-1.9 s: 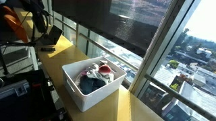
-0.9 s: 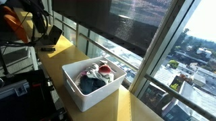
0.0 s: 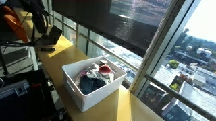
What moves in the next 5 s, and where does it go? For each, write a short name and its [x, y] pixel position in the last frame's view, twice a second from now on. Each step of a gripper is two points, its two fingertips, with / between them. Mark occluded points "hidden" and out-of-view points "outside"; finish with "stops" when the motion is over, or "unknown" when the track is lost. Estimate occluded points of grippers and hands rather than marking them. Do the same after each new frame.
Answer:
red round object with tag: [105, 69] [105, 69] [105, 69] [105, 69] [105, 69] [105, 69] [105, 69] [102, 62] [89, 47] [79, 45] [79, 57]
gripper: [47, 39]/[45, 31] [47, 39]/[45, 31] [47, 38]/[45, 31] [68, 31]/[64, 25] [98, 44]/[93, 37] [109, 59]/[104, 52] [109, 74]/[105, 66] [106, 66]/[104, 63] [92, 42]/[91, 41] [77, 46]/[76, 45] [81, 46]/[79, 41]

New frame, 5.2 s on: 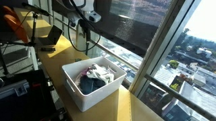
dark teal garment: [91, 85] [91, 85] [91, 85] [91, 84] [91, 76] [87, 66] [75, 45] [69, 32] [69, 34] [71, 52] [69, 56]
white cloth: [100, 74] [100, 74] [101, 75] [102, 75] [102, 66] [91, 41] [80, 14] [82, 3] [85, 10] [82, 36] [79, 44]
small magenta cloth: [85, 73] [85, 73] [85, 73] [86, 73] [84, 64] [73, 42] [61, 16] [60, 2] [66, 7] [67, 34] [63, 43]
gripper: [87, 45]/[85, 38] [98, 63]/[95, 55] [96, 80]/[94, 71] [96, 82]/[95, 77] [93, 62]/[93, 61] [82, 35]/[82, 34] [69, 9]/[68, 8] outside [76, 4]/[74, 3] [76, 31]/[75, 30] [72, 40]/[71, 40]

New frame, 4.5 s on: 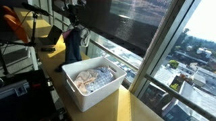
dark teal garment: [72, 52] [69, 56] [67, 59] [65, 61] stops
white cloth: [82, 35] [79, 44] [76, 52] [76, 58] stops
small magenta cloth: [67, 34] [63, 42] [59, 50] [56, 58] stops
blue checkered garment: [101, 79] [101, 79] [101, 79] [101, 79] [101, 79] [101, 79] [101, 79] [100, 78] [96, 68] [92, 49] [78, 30]
peach garment: [85, 81] [85, 81] [85, 81] [85, 81] [85, 81] [85, 81] [85, 81] [84, 80] [83, 77] stops
white plastic basket: [93, 83] [93, 83] [93, 83] [93, 83] [93, 83] [93, 83] [93, 83] [93, 82] [90, 80] stops
gripper: [76, 30]/[75, 29] [73, 40]/[72, 39] [70, 44]/[68, 42] [88, 43]/[84, 38] [109, 60]/[103, 54] [106, 77]/[102, 69] [102, 83]/[98, 76] [99, 77]/[97, 74] [94, 61]/[93, 59] [92, 36]/[91, 35] [76, 11]/[74, 10]

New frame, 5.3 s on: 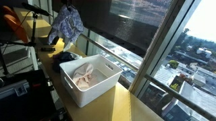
blue checkered garment: [67, 25] [69, 43] [68, 55] stops
peach garment: [84, 76] [84, 76] [84, 76] [84, 76] [84, 76] [84, 76] [84, 77] [84, 78] [84, 79] [85, 76] [87, 61]
gripper: [70, 11]/[68, 10] [70, 29]/[69, 28] [72, 35]/[68, 32] [87, 35]/[80, 31] [93, 62]/[88, 55] [90, 72]/[86, 63] [88, 75]/[85, 67] [87, 77]/[84, 69] [87, 77]/[86, 74] [89, 69]/[89, 68] [96, 44]/[95, 43]

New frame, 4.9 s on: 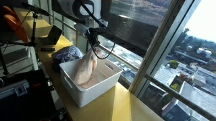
peach garment: [87, 68] [89, 40] [71, 21] [69, 24] [69, 38] [68, 46] [67, 50] stops
gripper: [94, 51]/[93, 51] [94, 19]/[93, 19] outside outside [74, 21]/[74, 21] [72, 32]/[72, 32] [76, 32]/[72, 31] [88, 37]/[82, 35] [85, 63]/[81, 58] [82, 75]/[79, 69] [84, 87]/[80, 80]

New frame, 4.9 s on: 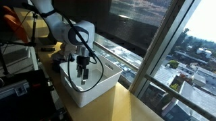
small whitish cup-like item: [80, 91] [80, 91] [80, 91] [80, 90] [81, 84] [82, 58] [78, 45] [75, 46] [77, 54] [79, 55] [79, 55]
gripper: [83, 84]/[79, 77] [84, 89]/[80, 83] [83, 92]/[79, 86] [81, 93]/[79, 90] [80, 84]/[80, 84] [84, 56]/[84, 56] [77, 33]/[77, 33] [75, 45]/[75, 45] [75, 54]/[75, 54] [80, 56]/[77, 54] [83, 43]/[78, 40]

